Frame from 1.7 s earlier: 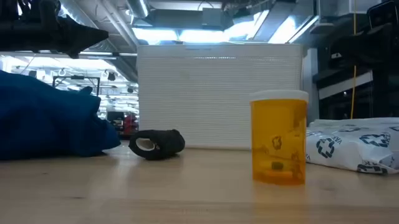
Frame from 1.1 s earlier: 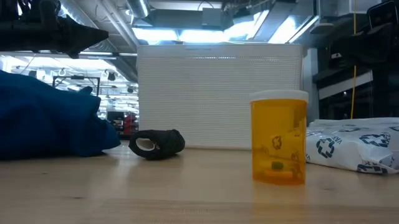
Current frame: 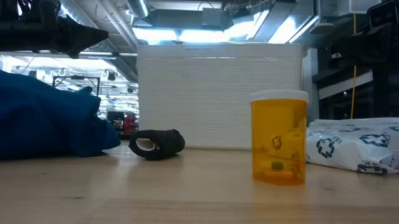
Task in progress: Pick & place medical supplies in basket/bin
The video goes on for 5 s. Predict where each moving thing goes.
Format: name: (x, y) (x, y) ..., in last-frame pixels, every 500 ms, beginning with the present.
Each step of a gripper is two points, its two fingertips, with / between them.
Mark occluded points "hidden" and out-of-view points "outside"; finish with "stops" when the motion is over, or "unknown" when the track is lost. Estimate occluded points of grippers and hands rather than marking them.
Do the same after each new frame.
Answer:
robot's left gripper: (109, 35)/(109, 35) (109, 35)/(109, 35) (109, 35)/(109, 35) (109, 35)/(109, 35) (109, 35)/(109, 35) (109, 35)/(109, 35) (109, 35)/(109, 35) (109, 35)/(109, 35) (109, 35)/(109, 35) (108, 34)/(108, 34) (103, 29)/(103, 29)
robot's right gripper: (339, 39)/(338, 39) (340, 39)/(338, 39) (339, 39)/(338, 39) (339, 39)/(338, 40) (340, 39)/(338, 39) (339, 39)/(338, 39) (339, 39)/(338, 39) (340, 38)/(338, 39) (335, 41)/(333, 42) (323, 50)/(323, 50) (329, 36)/(328, 36)

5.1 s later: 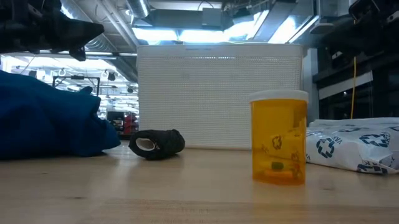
robot's right gripper: (326, 38)/(326, 38) (348, 47)/(348, 47) (377, 34)/(377, 34) outside outside outside outside outside outside outside outside

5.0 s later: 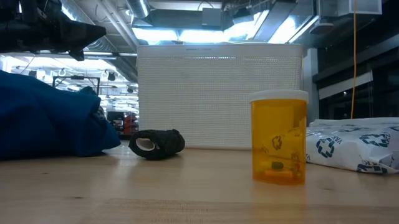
white packet with blue logos: (346, 145) (347, 144) (345, 144) (332, 102) (318, 61) (304, 19) hidden hidden (216, 19) hidden hidden
robot's right gripper: outside outside outside outside (386, 98)/(386, 98) (347, 44)/(347, 44) outside outside (250, 11)/(250, 11) (245, 46)/(245, 46) (235, 62)/(235, 62)

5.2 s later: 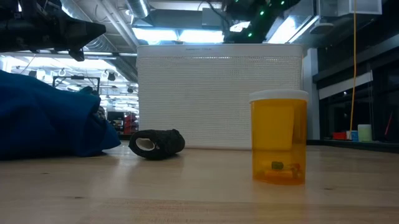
robot's left gripper: (106, 29)/(106, 29) (106, 32)/(106, 32) (106, 32)/(106, 32) (106, 32)/(106, 32) (106, 31)/(106, 31) (106, 31)/(106, 31) (106, 32)/(106, 31) (104, 39)/(104, 39) (101, 27)/(101, 27) (110, 37)/(110, 37) (74, 41)/(74, 41)
robot's right gripper: (231, 77)/(231, 77) (223, 101)/(223, 101) (220, 108)/(220, 108) (219, 108)/(220, 108) (219, 113)/(219, 112) (214, 104)/(218, 104) (212, 87)/(216, 87) (219, 44)/(219, 44) (238, 28)/(238, 28) (238, 30)/(238, 30) (239, 36)/(239, 36)

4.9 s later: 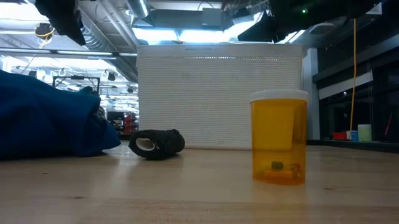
robot's left gripper: (84, 45)/(84, 45) (48, 44)/(47, 43) (52, 57)/(48, 49) (55, 58)/(47, 51) (52, 58)/(41, 49) (53, 60)/(36, 45) (37, 60)/(30, 40) (26, 61)/(17, 39) (23, 72)/(9, 56) (5, 92)/outside outside
robot's right gripper: (239, 35)/(239, 35) (239, 36)/(239, 36) (239, 36)/(239, 36) (240, 38)/(240, 38) (240, 38)/(240, 39) (240, 39)/(240, 40) (241, 40)/(241, 40) stops

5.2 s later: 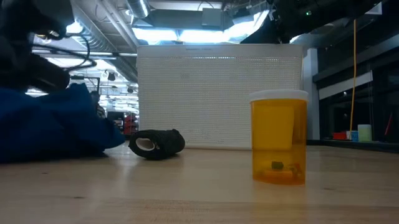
folded blue cloth: (49, 124) (54, 124) (59, 124) (61, 122) (61, 112) (62, 96) (68, 62) (69, 46) (105, 26) (143, 5) (163, 9)
robot's left gripper: outside (4, 159)/outside (10, 159)/(9, 153) (15, 155)/(14, 154) (14, 133)/(13, 131) (41, 103)/(41, 100) (73, 74)/(72, 71) (97, 49)/(96, 45) (123, 5)/(123, 3) outside outside
robot's right gripper: (241, 43)/(241, 43) (241, 43)/(241, 43) (241, 43)/(241, 43) (241, 43)/(241, 43) (241, 43)/(241, 43) (241, 43)/(241, 43) (241, 43)/(241, 43) (241, 43)/(241, 43) (241, 43)/(241, 43) (241, 43)/(241, 43) (236, 20)/(236, 20)

